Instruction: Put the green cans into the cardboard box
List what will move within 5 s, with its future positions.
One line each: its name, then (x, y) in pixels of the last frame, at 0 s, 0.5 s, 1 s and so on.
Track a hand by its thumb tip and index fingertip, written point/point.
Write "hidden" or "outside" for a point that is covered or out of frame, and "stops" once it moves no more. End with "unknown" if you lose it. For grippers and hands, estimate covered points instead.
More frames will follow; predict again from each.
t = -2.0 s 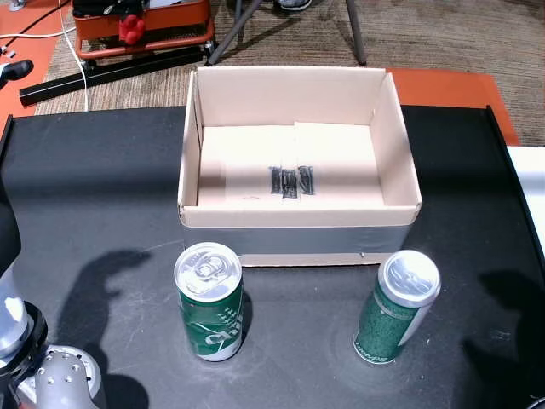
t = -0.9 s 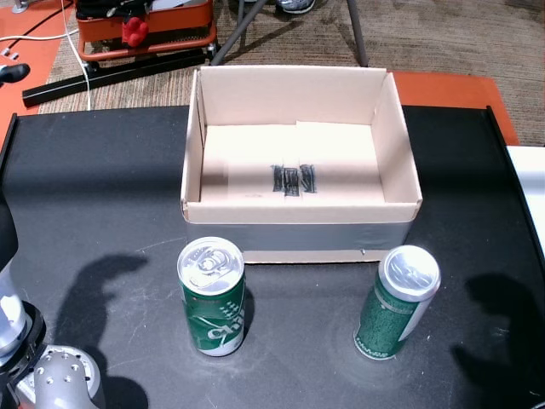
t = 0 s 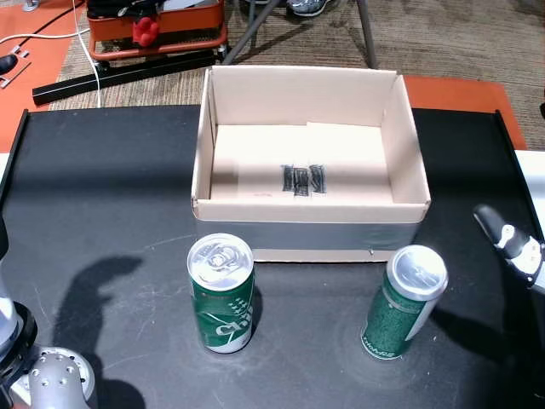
green soda can: (222, 292) (228, 291) (228, 289) (232, 289) stops
right robot hand: (477, 208)/(543, 102) (466, 303)/(523, 148) (462, 331)/(515, 172) (462, 335)/(514, 195) (445, 338)/(489, 231) (433, 335)/(475, 243) (422, 332)/(464, 247) (412, 331)/(451, 245) (392, 335)/(428, 248) (368, 334)/(403, 249) (350, 324)/(377, 233)

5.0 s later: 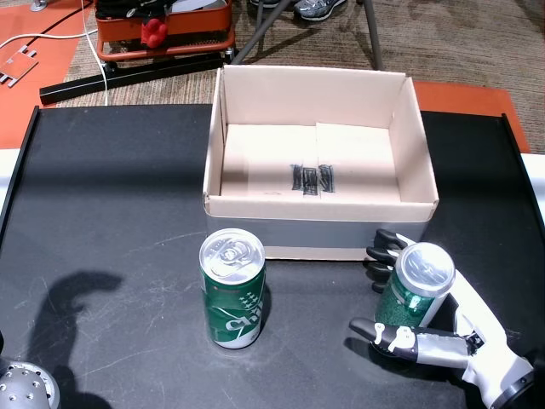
green soda can: (411, 299) (404, 298) (404, 298) (408, 299) (411, 296) (404, 247) (402, 183) (404, 115) (400, 4) (362, 0) (347, 39)
right robot hand: (350, 324)/(377, 233) (342, 319)/(359, 241) (343, 310)/(358, 257) (350, 299)/(367, 277) (351, 291)/(372, 282) (337, 260)/(364, 237) (327, 208)/(364, 171) (323, 146)/(371, 99) (317, 36)/(362, 0) (300, 4)/(341, 0) (310, 97)/(345, 38)

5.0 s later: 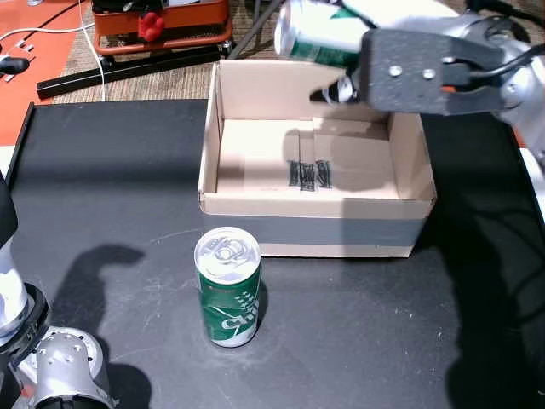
green soda can: (347, 39) (367, 65) (368, 78) (358, 84) (330, 121) (298, 167) (289, 165) (285, 151) (283, 143) (284, 144) (279, 145)
green soda can: (228, 286) (232, 286) (235, 286) (236, 286) (236, 286) (235, 285) (236, 284) (238, 284) (238, 284) (239, 283) (235, 284)
right robot hand: (310, 97)/(345, 38) (333, 122)/(354, 51) (337, 135)/(351, 58) (328, 140)/(339, 63) (325, 150)/(321, 66) (325, 161)/(301, 69) (317, 140)/(293, 47) (308, 111)/(288, 17) (307, 84)/(308, 0) (365, 96)/(386, 5) (502, 124)/(515, 41)

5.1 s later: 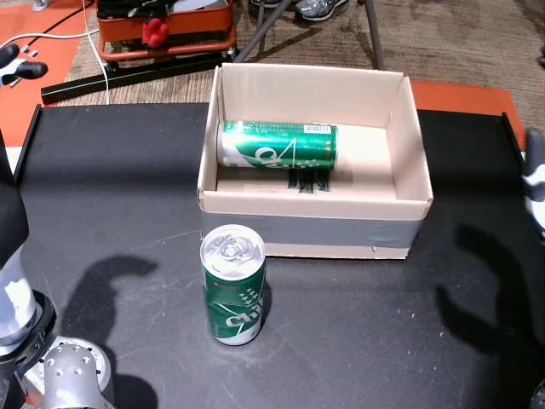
green soda can: (233, 285) (238, 284) (233, 285) (238, 285) (238, 285) (238, 285) (239, 285) (240, 284) (240, 282) stops
left robot hand: (0, 170)/(0, 39) (0, 192)/(27, 60) (136, 239)/(104, 32) (262, 251)/(253, 87) (263, 244)/(260, 95) (264, 237)/(267, 103) (267, 237)/(275, 113) (276, 262)/(285, 132) (272, 250)/(278, 142) (267, 233)/(267, 146) (268, 233)/(265, 149)
right robot hand: (533, 130)/(543, 49) (519, 174)/(543, 77) (541, 170)/(543, 85) (538, 175)/(543, 89) outside outside outside outside outside outside outside

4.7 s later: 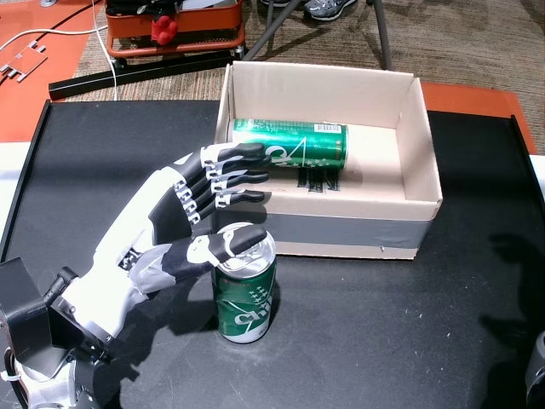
green soda can: (244, 282) (244, 281) (244, 281) (248, 284) (248, 283) (256, 288) (258, 288) (257, 288) (237, 292) (231, 295) (230, 292)
left robot hand: (267, 232)/(265, 148) (268, 234)/(266, 149) (289, 254)/(287, 171) (315, 284)/(304, 198) (312, 277)/(302, 198) (319, 305)/(314, 229) (314, 305)/(310, 236) (310, 305)/(305, 245) (305, 298)/(276, 268) (303, 291)/(267, 273) (303, 285)/(268, 269)

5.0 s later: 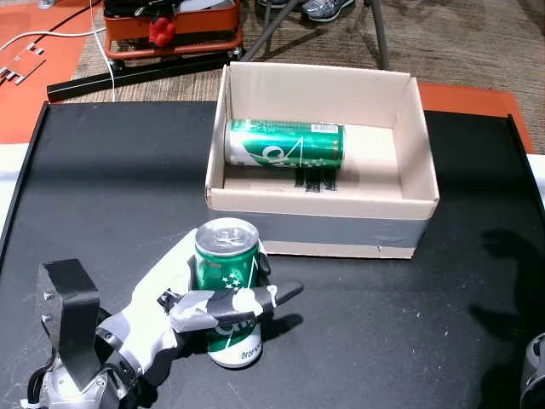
green soda can: (285, 144) (287, 142) (287, 141) (286, 141) (286, 140) (282, 140) (284, 140) (287, 150) (294, 167) (297, 167) (299, 169)
green soda can: (230, 292) (223, 206) (268, 137) (313, 69) (358, 0) (337, 68) (310, 85) (291, 110) (285, 118) stops
left robot hand: (303, 285)/(268, 269) (290, 189)/(261, 183) (331, 139)/(297, 128) (372, 90)/(334, 72) (412, 40)/(370, 17) (353, 126)/(370, 71) (336, 127)/(363, 62) (326, 132)/(370, 49) (324, 130)/(368, 40) (328, 124)/(371, 36) outside

